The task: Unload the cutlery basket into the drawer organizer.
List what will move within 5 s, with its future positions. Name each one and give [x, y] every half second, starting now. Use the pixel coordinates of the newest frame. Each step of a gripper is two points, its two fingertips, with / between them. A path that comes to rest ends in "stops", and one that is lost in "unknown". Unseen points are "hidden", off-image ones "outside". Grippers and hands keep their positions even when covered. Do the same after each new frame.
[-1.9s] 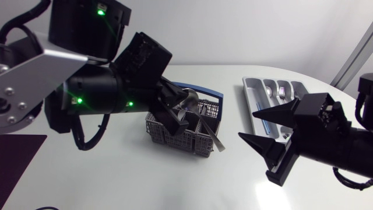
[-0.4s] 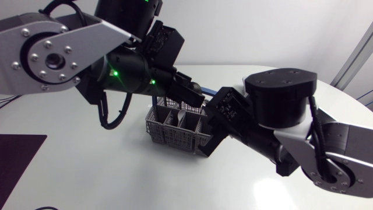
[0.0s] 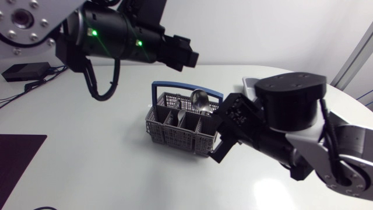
metal spoon: [216, 118] [274, 101] [286, 86] [281, 89] [276, 92] [275, 95] [273, 98] stops
white plastic spoon: [180, 124] [180, 124] [180, 124] [180, 124] [180, 124] [180, 124] [180, 124] [180, 124] hidden hidden [177, 117]
robot's left gripper: [179, 50]/[195, 55] [153, 66]/[167, 73] [161, 89]/[173, 100] [164, 96]/[175, 108] [171, 99]/[182, 111] [177, 106]/[187, 118] [176, 104]/[183, 112] [181, 105]/[187, 113] [184, 110]/[187, 113] [184, 109]/[184, 109] [180, 101]/[180, 101]
robot's right gripper: [211, 114]/[212, 114] [267, 98]/[267, 97] [281, 84]/[281, 84] [274, 83]/[275, 83] [274, 94]/[275, 94] [274, 95]/[289, 95] [278, 90]/[298, 89] [276, 97]/[296, 96] [275, 100]/[295, 99] [277, 101]/[297, 99] [269, 102]/[290, 98]

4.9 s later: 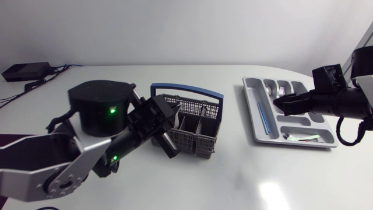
white plastic spoon: [176, 121] [179, 102] [187, 95] [197, 99] [203, 95] [211, 95] [220, 95] [273, 110] [298, 123] [306, 132] [303, 136]
robot's left gripper: [180, 104]/[181, 105] [168, 84]/[168, 84] [188, 73]/[188, 73] [193, 76]/[193, 76] [195, 73]/[195, 73] [193, 72]/[196, 73] [166, 52]/[181, 56] [119, 40]/[134, 43] [117, 60]/[131, 65] [119, 71]/[133, 76] [119, 84]/[132, 90]
robot's right gripper: [271, 103]/[292, 100] [260, 109]/[281, 100] [232, 122]/[252, 105] [199, 107]/[217, 92] [190, 96]/[203, 86] [193, 93]/[195, 92] [208, 95]/[208, 95] [265, 110]/[265, 110] [296, 135]/[296, 134] [304, 133]/[304, 133] [300, 136]/[301, 130]

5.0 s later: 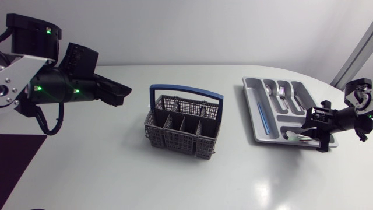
gray cutlery basket with blue handle: [184, 123] [184, 123] [183, 122] [180, 118] [175, 116] stops
robot's left gripper: [119, 84]/[132, 90] [132, 100]/[142, 107] [138, 118]/[146, 126] [138, 123]/[146, 131] [134, 122]/[142, 130] [134, 122]/[142, 130] [125, 118]/[135, 126] [100, 93]/[119, 105] [73, 85]/[99, 96] [54, 94]/[86, 105] [46, 113]/[80, 120]
robot's right gripper: [300, 136]/[301, 130] [271, 129]/[276, 115] [225, 132]/[232, 121] [212, 124]/[220, 115] [208, 121]/[216, 113] [208, 121]/[217, 112] [217, 125]/[230, 113] [245, 111]/[264, 96] [278, 104]/[305, 92] [300, 113]/[335, 103] [301, 123]/[338, 118]

